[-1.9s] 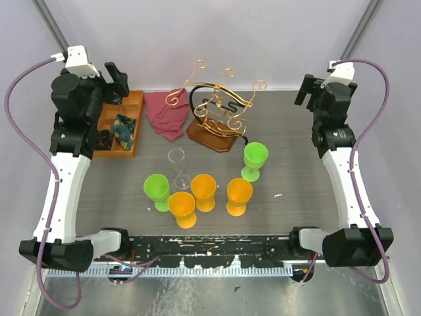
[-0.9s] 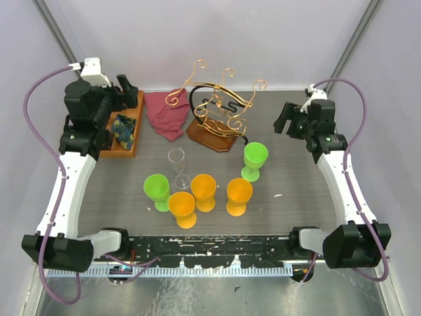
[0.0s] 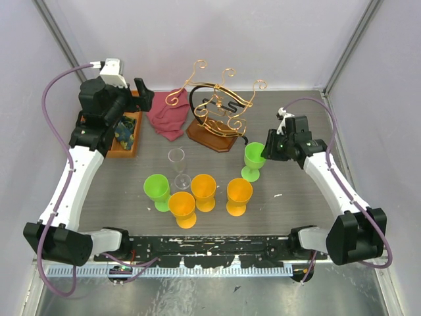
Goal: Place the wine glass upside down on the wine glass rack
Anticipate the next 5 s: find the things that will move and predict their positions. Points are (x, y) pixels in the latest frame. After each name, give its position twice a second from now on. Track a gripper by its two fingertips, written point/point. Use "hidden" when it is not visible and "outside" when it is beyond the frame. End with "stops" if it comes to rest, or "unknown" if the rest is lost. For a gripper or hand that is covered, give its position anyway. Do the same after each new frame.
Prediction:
green plastic goblet: (255, 160) (264, 149) (301, 94) (264, 61) (220, 62) (203, 62) (194, 69) (191, 73) (177, 80) (160, 90) (147, 109)
robot's left gripper: (129, 90)/(153, 92) (130, 82)/(154, 83) (136, 66)/(157, 60) (164, 70)/(170, 51) (186, 69)/(184, 47) (189, 73)/(187, 53) (183, 68)/(181, 54) (180, 62)/(179, 57) (182, 55)/(182, 55) (155, 52)/(155, 52) (145, 89)/(145, 89)
robot's right gripper: (262, 155)/(269, 156) (279, 143)/(279, 143) (320, 96)/(321, 96) (290, 50)/(291, 50) (232, 55)/(233, 55) (219, 56)/(219, 56) (212, 62)/(212, 62) (209, 68)/(209, 68) (204, 74)/(223, 65) (245, 63)/(276, 55) (276, 72)/(307, 68)

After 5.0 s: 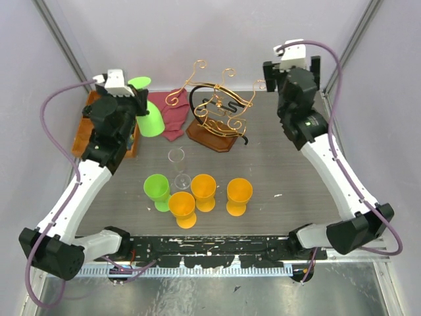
green plastic goblet: (147, 110) (160, 126) (166, 128) (173, 128) (175, 125) (174, 128) (180, 123) (182, 116) (177, 110) (175, 105) (169, 105)
robot's left gripper: (145, 90)/(145, 90) (159, 111)/(159, 111) (166, 113)/(166, 113) (174, 113)/(174, 113) (176, 110)/(176, 110) (176, 116)/(176, 116) (181, 109)/(181, 109) (182, 101)/(184, 102) (176, 97)/(182, 98) (169, 96)/(177, 97) (163, 96)/(170, 96)
robot's right gripper: (277, 72)/(308, 68) (279, 80)/(309, 77) (277, 81)/(307, 77) (277, 84)/(306, 79) (278, 84)/(307, 79) (276, 86)/(304, 81) (275, 86)/(303, 81) stops

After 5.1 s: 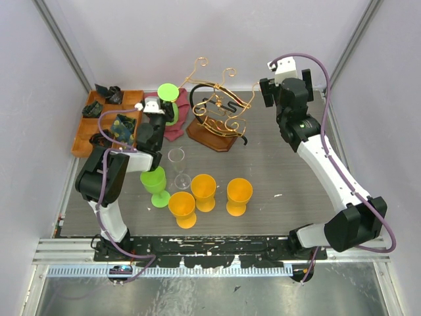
green plastic goblet: (168, 105) (166, 112) (167, 115) (176, 109) (174, 115) (178, 116) (172, 115) (171, 113) (179, 108) (187, 102) (191, 96)
gold wire rack with wooden base: (216, 112) (214, 113) (214, 113) (214, 113) (214, 113) (214, 113) (214, 113) (214, 113) (219, 115) (224, 117) (228, 118)
robot's left gripper: (162, 96)/(169, 96) (162, 100)/(165, 100) (165, 103)/(167, 103) (170, 101)/(182, 105) (164, 102)/(183, 107) (156, 101)/(178, 107) (145, 97)/(169, 103) (141, 99)/(166, 107) (142, 102)/(166, 110) (145, 97)/(170, 107) (150, 98)/(173, 109)
robot's right gripper: (275, 90)/(303, 84) (275, 91)/(303, 85) (275, 94)/(302, 88) (274, 94)/(302, 89) (275, 89)/(303, 83) (266, 72)/(295, 67) (254, 74)/(279, 69) (251, 84)/(275, 80) (253, 100)/(276, 96) (261, 109)/(287, 106) (262, 118)/(287, 116)

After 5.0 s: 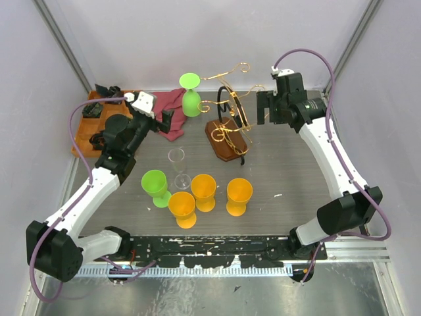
green plastic goblet: (191, 95) (196, 97) (198, 101) stops
clear wine glass: (179, 168) (179, 168) (179, 168) (179, 168) (179, 168) (179, 168) (179, 168) (179, 168) (179, 168) (181, 167) (181, 152)
robot's left gripper: (150, 98)/(173, 109) (150, 98)/(173, 109) (147, 101)/(171, 111) (139, 90)/(164, 95) (119, 100)/(144, 99) (114, 105)/(140, 103) (115, 109)/(140, 107) (113, 111)/(138, 109) (113, 111)/(138, 109) (113, 112)/(138, 109) (112, 115)/(136, 109)
robot's right gripper: (262, 119)/(287, 116) (263, 124)/(289, 121) (276, 99)/(305, 96) (244, 85)/(270, 78) (184, 112)/(200, 101) (181, 139)/(190, 129) (186, 151)/(193, 143) (183, 148)/(191, 140) (179, 152)/(187, 143) (182, 154)/(186, 149) (185, 137)/(186, 136)

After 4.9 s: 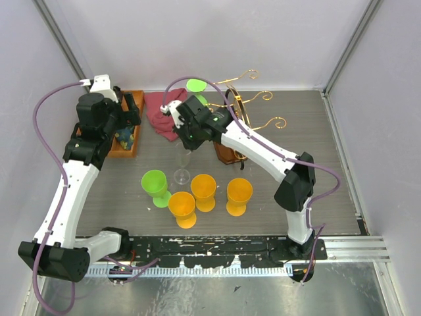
clear wine glass: (183, 162) (176, 121) (163, 107) (157, 108) (150, 109) (151, 105) (152, 101) (156, 108) (177, 110) (191, 117) (200, 120)
robot's left gripper: (112, 112)/(137, 109) (122, 123)/(136, 106) (141, 115)/(140, 94) (146, 107)/(142, 94) (147, 105)/(144, 95) (146, 99)/(145, 94) (146, 79)/(148, 76) (157, 90)/(161, 90) (184, 101)/(186, 104) (200, 114)/(202, 117) (209, 118)/(212, 121)
robot's right gripper: (187, 146)/(187, 146) (188, 112)/(189, 112) (178, 102)/(179, 101) (172, 103)/(172, 102) (166, 105)/(167, 104) (168, 107)/(169, 106) (177, 116)/(193, 99) (208, 107)/(233, 90) (226, 101)/(253, 86) (229, 104)/(257, 89) (229, 104)/(257, 89)

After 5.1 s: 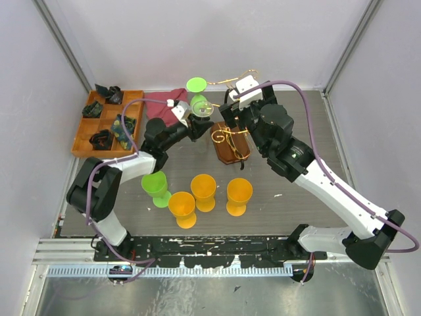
clear wine glass: (201, 120) (207, 122) (209, 120) (208, 115) (204, 112) (202, 111) (202, 114) stops
robot's left gripper: (210, 118)/(213, 121) (216, 118)/(219, 121) (217, 115)/(220, 117) (213, 110)/(216, 112) (206, 108)/(210, 109) (202, 108)/(206, 109) (205, 110)/(209, 111) (207, 110)/(216, 115) (195, 109)/(208, 116) (176, 122)/(190, 129) (143, 127)/(161, 133)
robot's right gripper: (229, 104)/(256, 89) (229, 104)/(256, 89) (230, 103)/(257, 89) (229, 104)/(256, 89) (229, 105)/(256, 90) (230, 105)/(256, 90) (229, 106)/(256, 91) (229, 106)/(255, 92) (227, 108)/(253, 93) (221, 109)/(246, 93) (217, 110)/(242, 95)

